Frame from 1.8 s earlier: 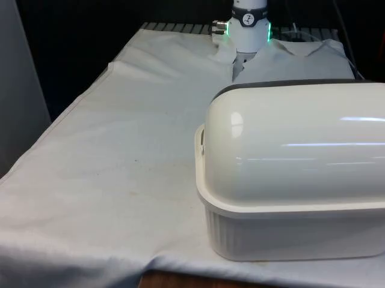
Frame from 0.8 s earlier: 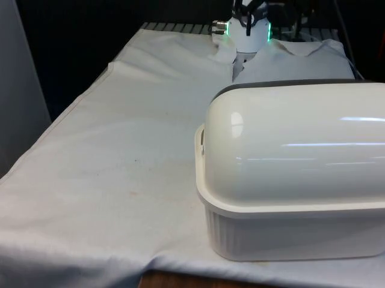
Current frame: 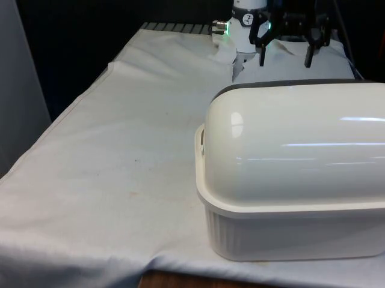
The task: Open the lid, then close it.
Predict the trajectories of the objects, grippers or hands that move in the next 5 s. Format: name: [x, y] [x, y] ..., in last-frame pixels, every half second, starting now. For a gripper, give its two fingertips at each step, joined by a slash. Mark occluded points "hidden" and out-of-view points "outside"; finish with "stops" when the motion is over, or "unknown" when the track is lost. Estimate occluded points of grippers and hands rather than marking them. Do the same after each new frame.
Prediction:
black robot gripper: [262, 65]/[307, 67] [260, 80]/[306, 81] [270, 91]/[298, 92] [283, 94]/[296, 94] [293, 98]/[297, 98] [292, 103]/[297, 103] [293, 104]/[297, 104] [291, 104]/[295, 104] [289, 98]/[294, 98] [291, 94]/[295, 94] [293, 89]/[297, 89]

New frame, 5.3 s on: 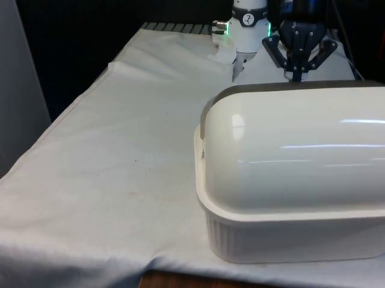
black robot gripper: [294, 87]/[298, 87] [296, 82]/[301, 82] [298, 78]/[304, 78] [303, 64]/[309, 64] [308, 40]/[315, 40] [311, 26]/[317, 26] [311, 24]/[317, 24] [313, 22]/[319, 22] [314, 25]/[320, 25] [305, 20]/[327, 23] [290, 13]/[344, 21]

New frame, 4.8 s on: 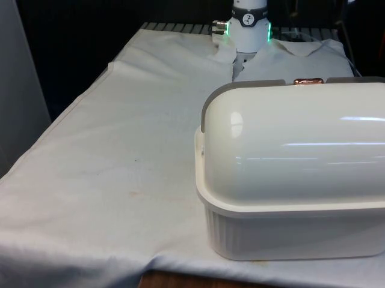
black robot gripper: [293, 17]/[339, 23] [286, 7]/[351, 19] [286, 18]/[354, 30] [289, 33]/[358, 43] [297, 39]/[359, 45] [318, 48]/[346, 50] [326, 62]/[333, 62] [317, 79]/[323, 79] [310, 82]/[316, 82] [304, 79]/[310, 80] [298, 81]/[304, 82]

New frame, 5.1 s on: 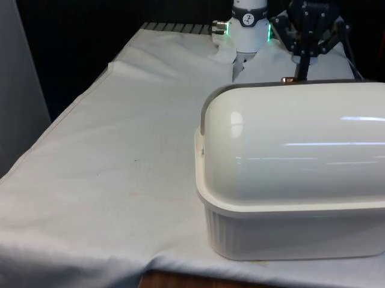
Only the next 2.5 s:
black robot gripper: [297, 82]/[303, 83] [293, 83]/[298, 84] [291, 84]/[295, 85] [290, 73]/[294, 74] [288, 63]/[292, 64] [274, 61]/[304, 62]

